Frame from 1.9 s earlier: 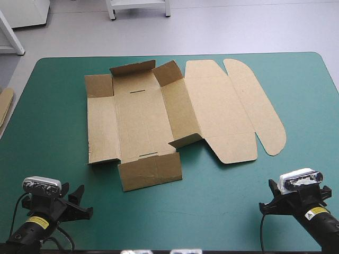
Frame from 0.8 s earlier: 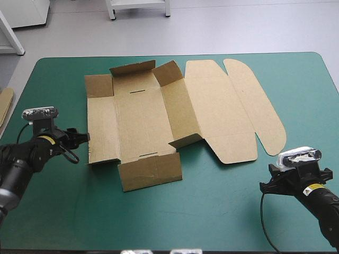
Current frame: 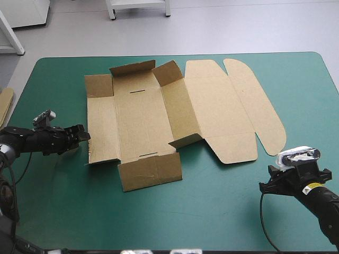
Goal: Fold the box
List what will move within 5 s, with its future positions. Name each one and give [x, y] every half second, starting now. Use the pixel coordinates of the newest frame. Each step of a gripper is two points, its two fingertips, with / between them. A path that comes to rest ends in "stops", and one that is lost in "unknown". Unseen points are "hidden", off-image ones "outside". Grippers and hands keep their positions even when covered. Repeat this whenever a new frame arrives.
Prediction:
brown cardboard box: [183, 119] [183, 119] [183, 118] [184, 118] [179, 136] [173, 154] [174, 163] [180, 164] [186, 166] stops
left gripper: [90, 137]/[85, 142] [105, 133]/[100, 137] [111, 133]/[110, 135] [109, 120]/[107, 122] [123, 105]/[122, 108] [137, 90]/[137, 93] [147, 87]/[147, 90] [154, 91]/[154, 94] [162, 96]/[162, 99] [168, 96]/[168, 99] [171, 96]/[171, 99]
right gripper: [269, 166]/[290, 164] [270, 160]/[292, 158] [271, 160]/[292, 157] [271, 160]/[292, 157] [270, 160]/[292, 158] [270, 161]/[292, 159] [270, 142]/[289, 140] [270, 109]/[286, 107] [270, 76]/[282, 74] [254, 69]/[265, 67] [243, 80]/[254, 77]

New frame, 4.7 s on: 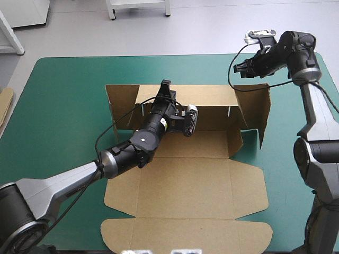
brown cardboard box: [187, 168] [186, 168] [184, 168] [182, 168] [182, 168] [182, 168] [182, 166] [183, 161] [182, 160] [181, 159] [184, 162]
left gripper: [171, 95]/[171, 98] [170, 96]/[170, 99] [168, 95]/[168, 98] [167, 95]/[167, 98] [167, 95]/[167, 98] [167, 95]/[167, 98] [166, 94]/[166, 97] [166, 92]/[165, 96] [163, 92]/[163, 95] [160, 91]/[160, 94] [166, 87]/[169, 96]
right gripper: [242, 75]/[253, 72] [245, 84]/[254, 82] [244, 96]/[250, 94] [239, 111]/[242, 109] [234, 127]/[236, 125] [228, 131]/[230, 129] [222, 125]/[223, 123] [216, 115]/[218, 113] [214, 111]/[216, 107] [215, 108]/[218, 102] [214, 109]/[218, 104]

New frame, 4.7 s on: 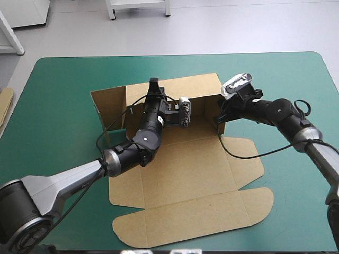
brown cardboard box: [181, 159] [186, 165] [190, 170] [191, 169] [204, 162] [214, 164] [217, 160] [213, 152] stops
left gripper: [160, 90]/[160, 95] [170, 84]/[175, 96] [155, 74]/[166, 88] [44, 55]/[62, 53] [32, 97]/[44, 97] [40, 107]/[51, 108] [43, 112]/[53, 113] [44, 113]/[54, 114] [45, 113]/[55, 114] [46, 112]/[56, 113] [53, 112]/[62, 113]
right gripper: [215, 108]/[218, 102] [214, 110]/[217, 105] [213, 112]/[217, 108] [217, 110]/[220, 107] [231, 103]/[234, 101] [244, 101]/[248, 99] [237, 97]/[244, 96] [232, 89]/[242, 88] [233, 94]/[244, 91] [233, 97]/[244, 95] [233, 94]/[238, 93]

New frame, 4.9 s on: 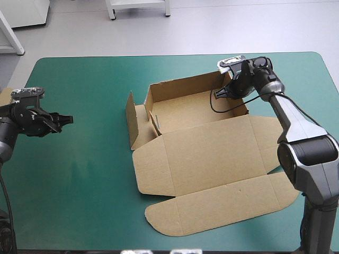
brown cardboard box: [212, 152] [210, 139] [208, 126] [214, 126] [222, 134] [214, 133] [204, 135] [196, 140] [189, 152] [187, 157] [184, 157]
left gripper: [47, 113]/[57, 114] [77, 108]/[83, 110] [107, 104]/[109, 106] [133, 94]/[133, 97] [152, 83]/[152, 86] [154, 80]/[155, 84] [152, 88]/[151, 93] [152, 93]/[144, 98] [146, 101]/[137, 102] [147, 108]/[141, 108] [148, 107]/[139, 107]
right gripper: [231, 98]/[237, 96] [237, 80]/[241, 78] [242, 62]/[245, 60] [246, 62]/[249, 59] [248, 70]/[250, 68] [239, 72]/[242, 69] [229, 75]/[233, 73] [228, 84]/[232, 82] [226, 98]/[230, 97] [225, 106]/[229, 105] [223, 107]/[231, 106]

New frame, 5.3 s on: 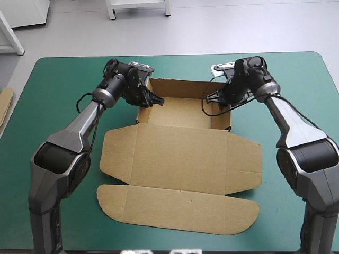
brown cardboard box: [181, 157] [181, 157] [181, 157] [181, 157] [181, 157] [206, 168] [252, 159] [283, 151] [291, 149] stops
left gripper: [149, 105]/[136, 103] [152, 90]/[139, 96] [108, 125]/[115, 131] [75, 160]/[95, 169] [65, 175]/[87, 185] [62, 175]/[85, 185] [61, 175]/[84, 185] [60, 175]/[83, 185] [59, 174]/[82, 184] [48, 174]/[72, 183] [35, 174]/[61, 182]
right gripper: [220, 107]/[234, 106] [236, 106]/[252, 104] [241, 111]/[256, 109] [238, 111]/[253, 109] [223, 107]/[238, 105] [229, 112]/[236, 111] [285, 108]/[289, 107] [326, 109]/[329, 109] [333, 109]/[338, 109] [320, 92]/[334, 94] [308, 78]/[327, 79]

